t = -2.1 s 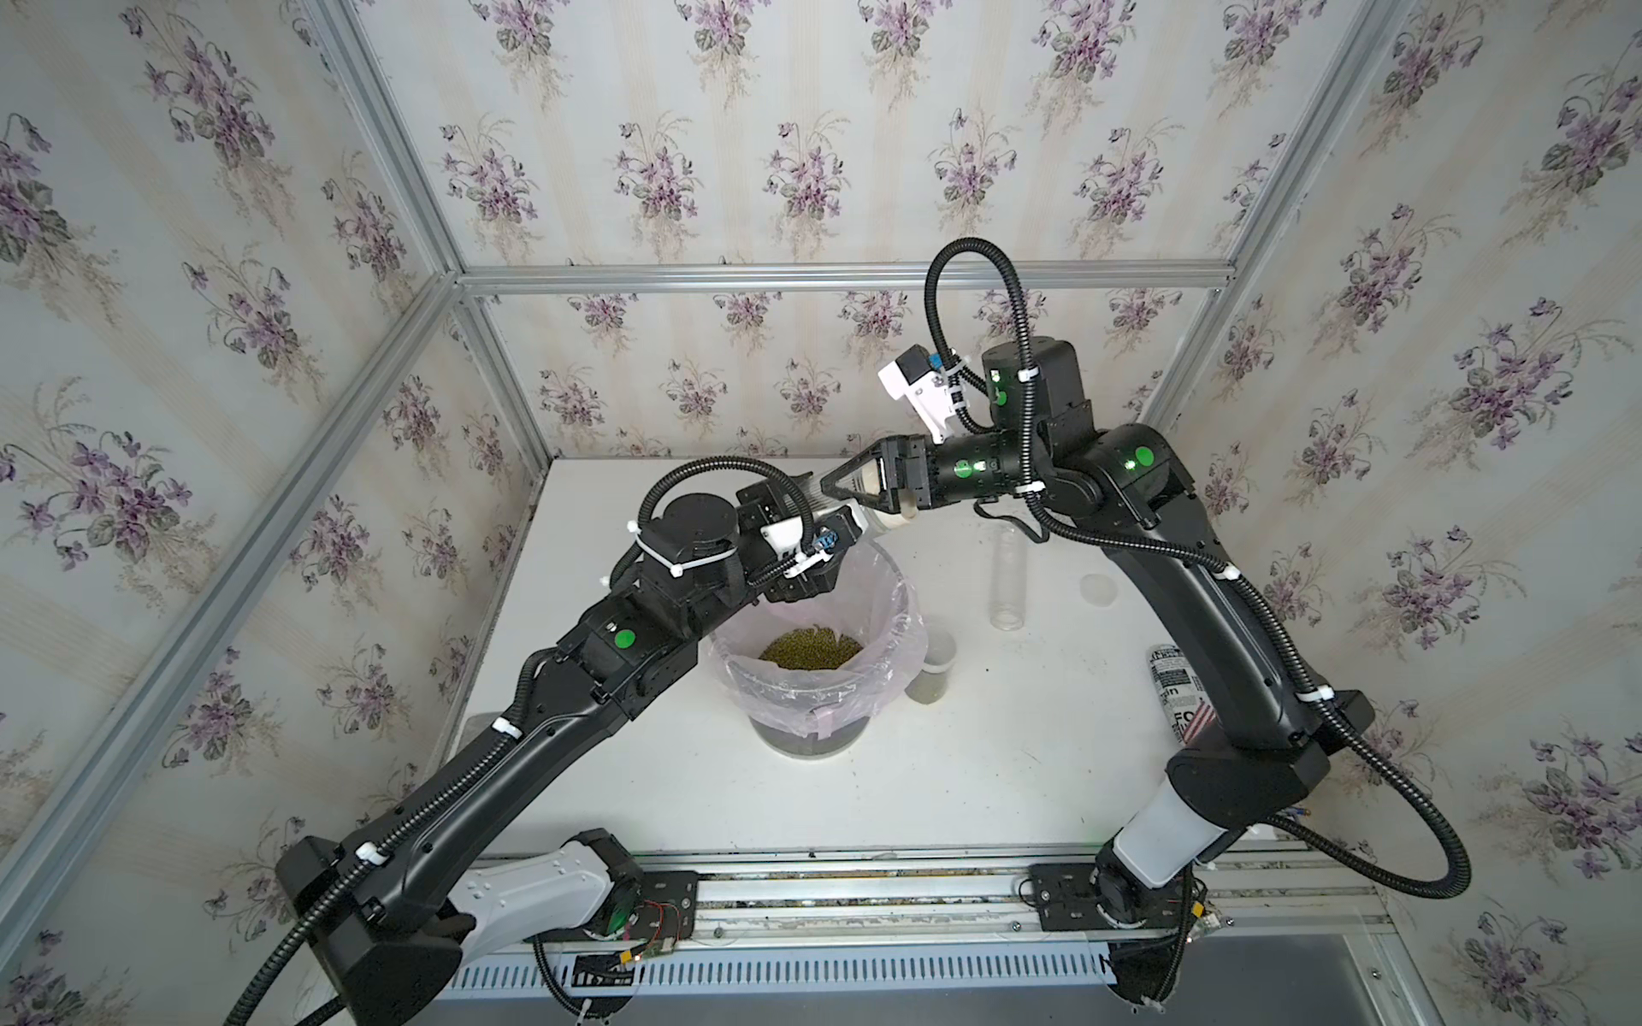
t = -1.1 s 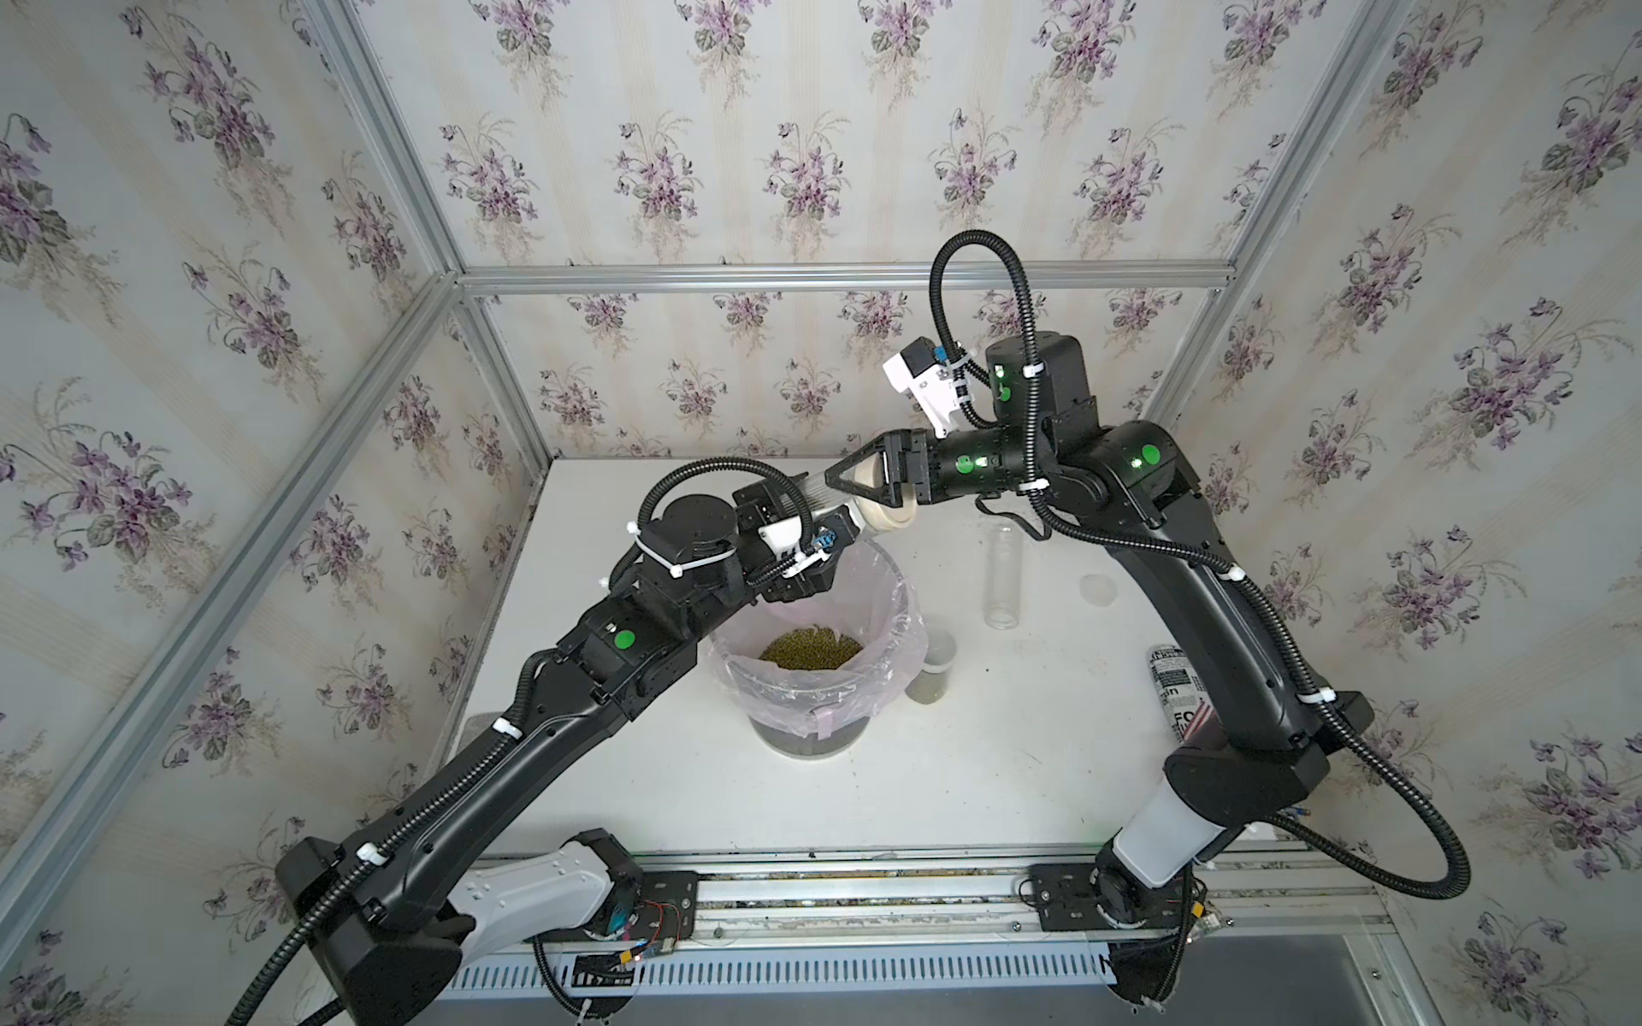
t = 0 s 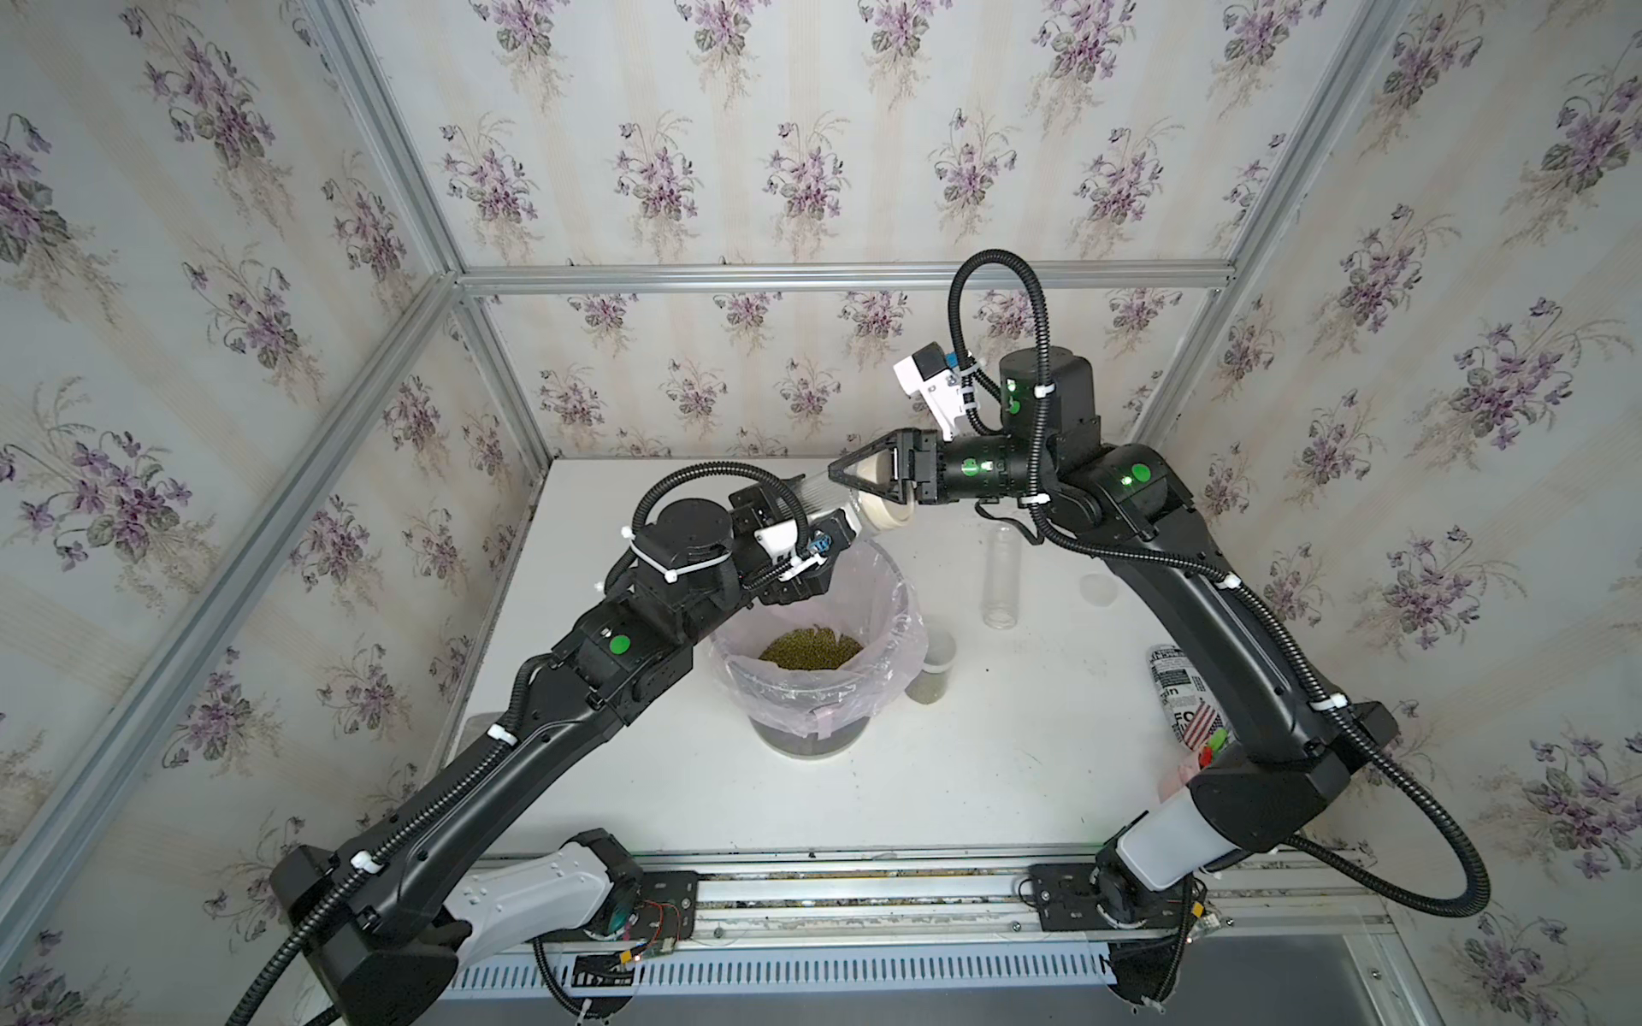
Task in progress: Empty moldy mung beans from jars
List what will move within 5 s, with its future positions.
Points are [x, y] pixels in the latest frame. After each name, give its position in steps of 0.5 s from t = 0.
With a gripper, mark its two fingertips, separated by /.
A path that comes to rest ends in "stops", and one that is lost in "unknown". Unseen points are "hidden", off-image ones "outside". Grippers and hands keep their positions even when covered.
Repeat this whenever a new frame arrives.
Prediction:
beige jar lid: [880, 490] [886, 488] [888, 485] [895, 484] [905, 482] [910, 479] [916, 475] [985, 472] [1029, 513] [977, 526] [952, 546]
robot's right gripper: [833, 472]/[859, 474] [841, 467]/[864, 470] [844, 465]/[866, 468] [846, 462]/[866, 464] [854, 462]/[869, 465] [858, 467]/[873, 470] [872, 451]/[889, 456] [942, 443]/[979, 452] [987, 488]/[1030, 502] [943, 508]/[984, 519] [922, 531]/[964, 537]

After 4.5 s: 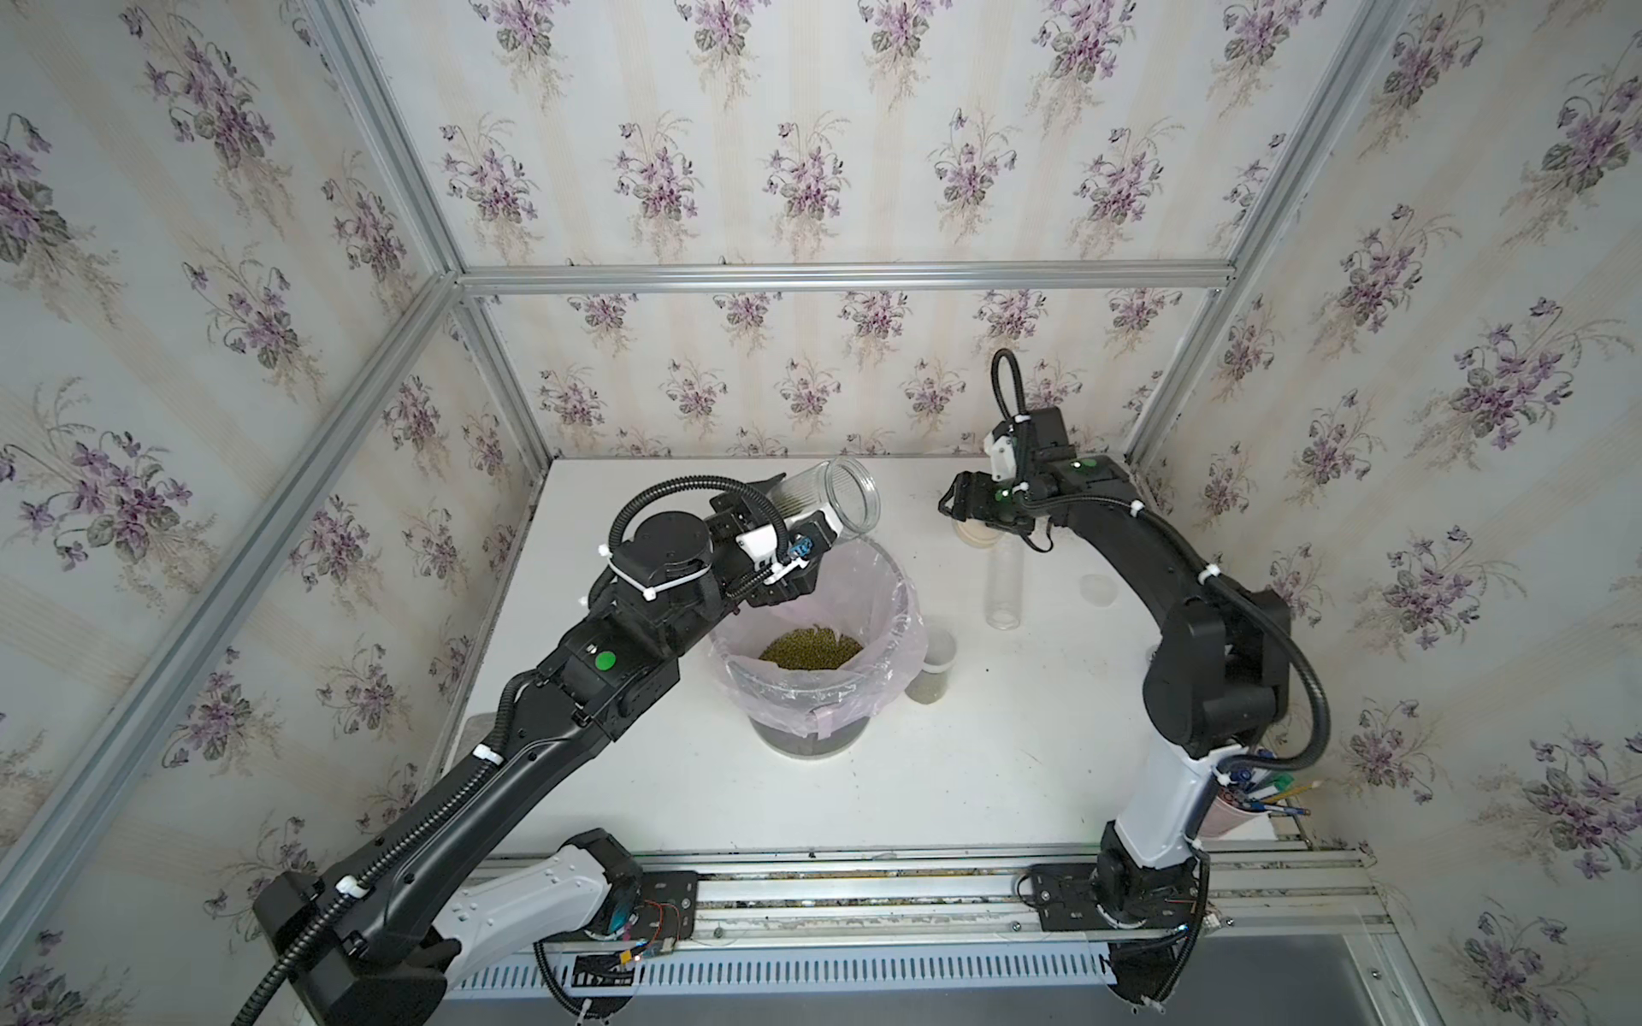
clear glass jar: [818, 503] [818, 505] [817, 505] [816, 505] [815, 504] [813, 503] [808, 503] [800, 508] [790, 518] [768, 535] [747, 542]
beige jar lid: [977, 526] [952, 546] [950, 554] [944, 567] stops
robot's left gripper: [784, 477]/[822, 538] [785, 480]/[823, 540] [784, 480]/[821, 540] [782, 482]/[820, 542] [781, 481]/[820, 542] [779, 477]/[818, 537] [773, 471]/[812, 532] [763, 474]/[797, 535] [758, 479]/[783, 541] [737, 497]/[755, 560] [718, 499]/[730, 562]
robot's right gripper: [943, 508]/[985, 519] [922, 531]/[964, 537] [922, 546]/[966, 550] [923, 554]/[971, 557] [924, 552]/[973, 555] [926, 507]/[977, 512] [934, 467]/[986, 475] [941, 460]/[992, 466] [940, 460]/[989, 464] [928, 463]/[972, 463] [921, 483]/[960, 480]

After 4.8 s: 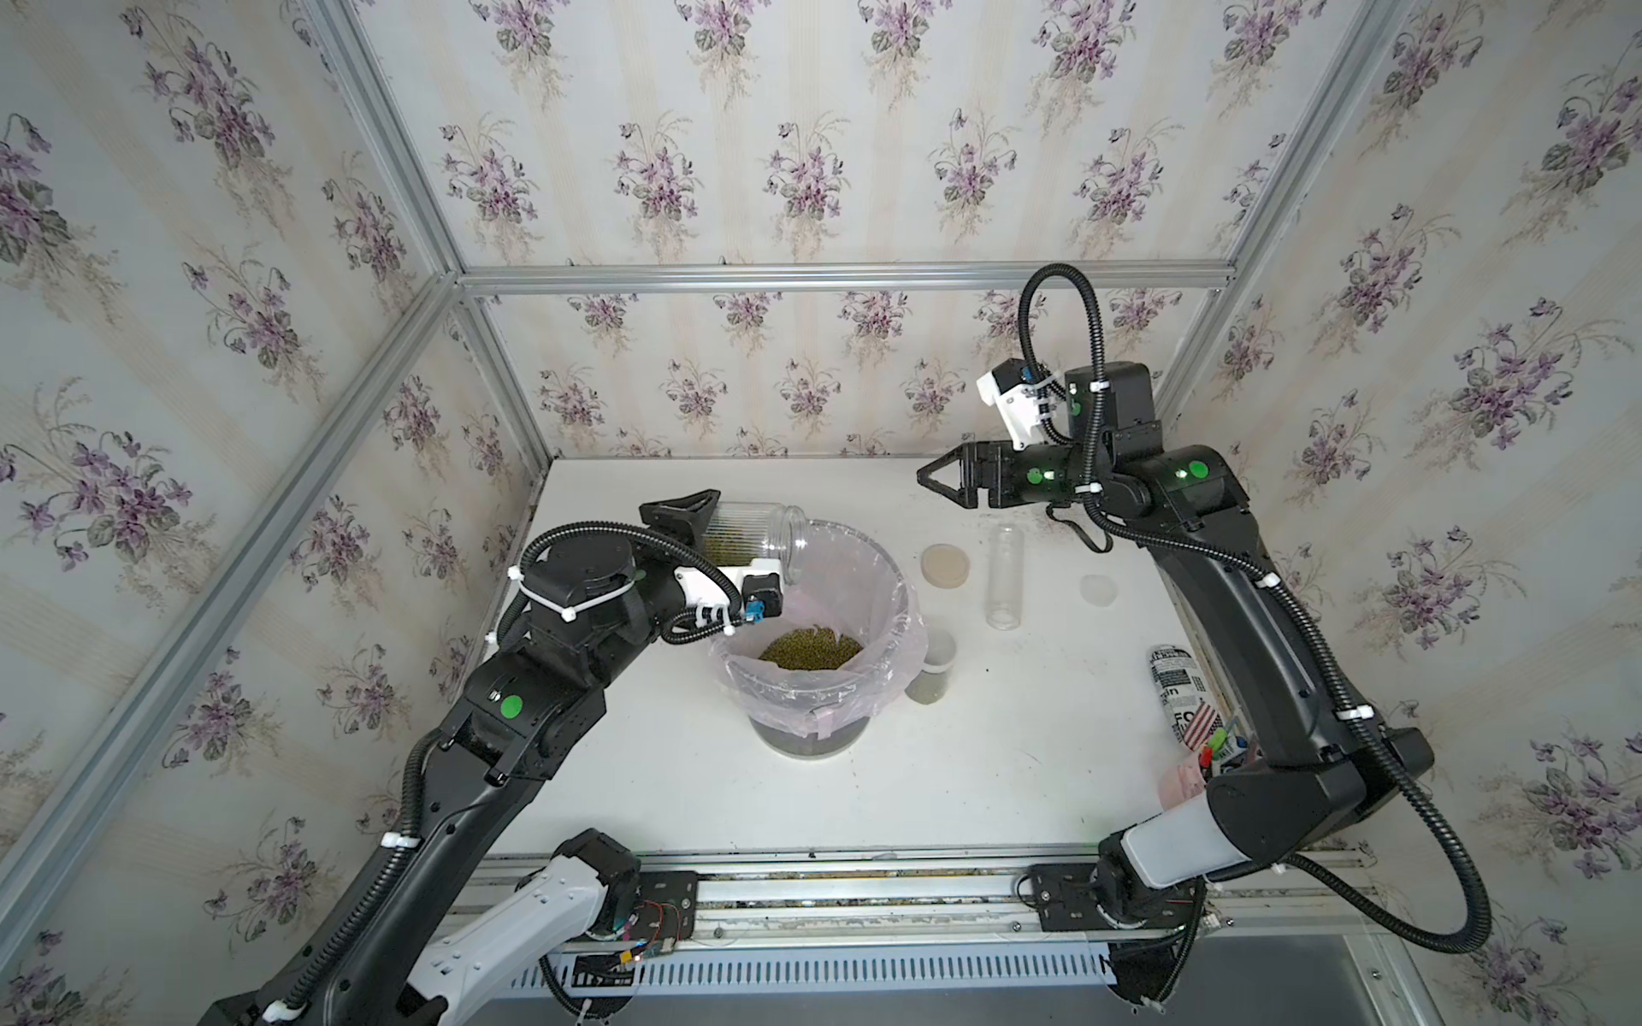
robot's left gripper: [717, 494]/[732, 557] [720, 503]/[725, 566] [717, 503]/[714, 565] [712, 502]/[704, 563] [706, 503]/[696, 562] [710, 505]/[697, 564] [714, 504]/[701, 563] [718, 502]/[705, 562] [722, 505]/[710, 564] [728, 509]/[714, 569] [724, 500]/[703, 556]
robot's right gripper: [923, 475]/[964, 471] [921, 486]/[958, 482] [922, 495]/[958, 491] [923, 500]/[958, 496] stops

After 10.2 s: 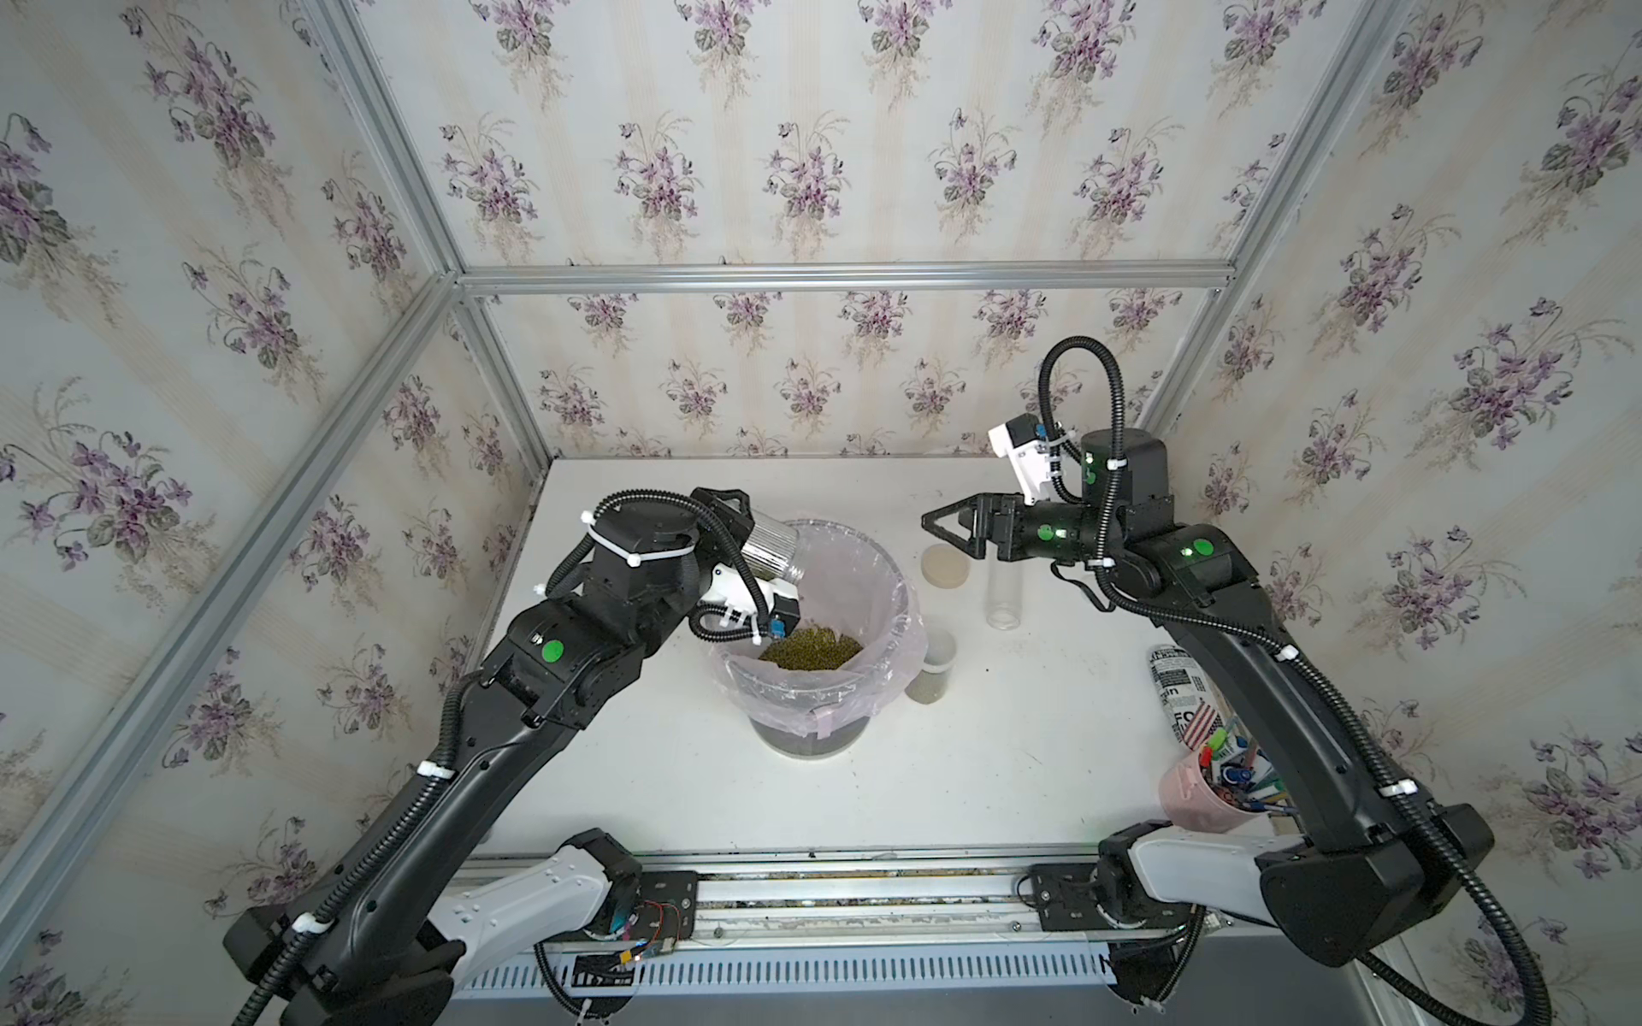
robot's left gripper: [742, 496]/[714, 549] [742, 495]/[713, 548] [742, 496]/[712, 548] [745, 495]/[713, 546] [751, 494]/[716, 543] [756, 497]/[717, 543] [765, 499]/[720, 542] [763, 498]/[716, 541] [771, 512]/[721, 552] stops

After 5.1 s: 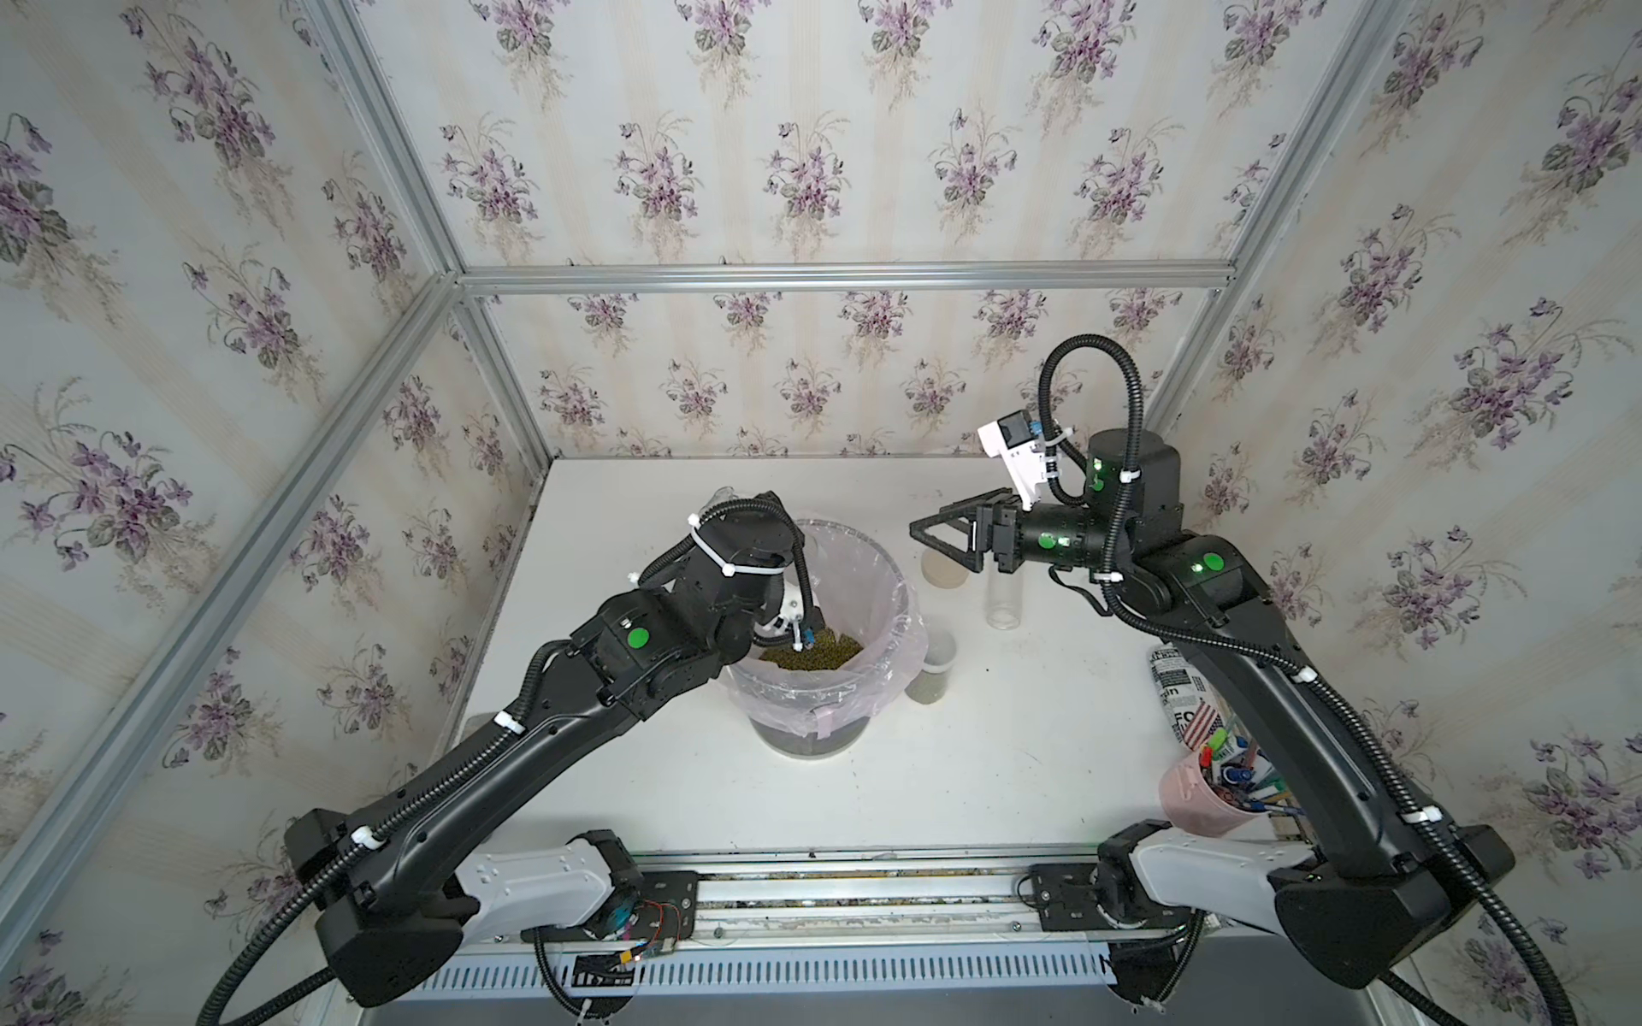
clear glass jar: [749, 541] [747, 541] [748, 540] [752, 539] [761, 539] [783, 534] [793, 526] [798, 510] [808, 499] [818, 489] [824, 487]
robot's left gripper: [773, 499]/[723, 539] [770, 499]/[721, 540] [769, 497]/[721, 538] [769, 496]/[721, 537] [769, 495]/[721, 537] [769, 483]/[738, 537] [761, 473]/[758, 538] [746, 477]/[773, 545] [775, 487]/[813, 552] [800, 485]/[837, 545] [812, 489]/[846, 547]
robot's right gripper: [914, 527]/[939, 515] [914, 529]/[939, 517] [913, 528]/[939, 516] [911, 528]/[937, 517] [911, 526]/[937, 515] [913, 523]/[940, 512] [923, 510]/[955, 500] [932, 495]/[968, 482] [926, 513]/[945, 481] [877, 530]/[891, 483] [833, 506]/[849, 460]

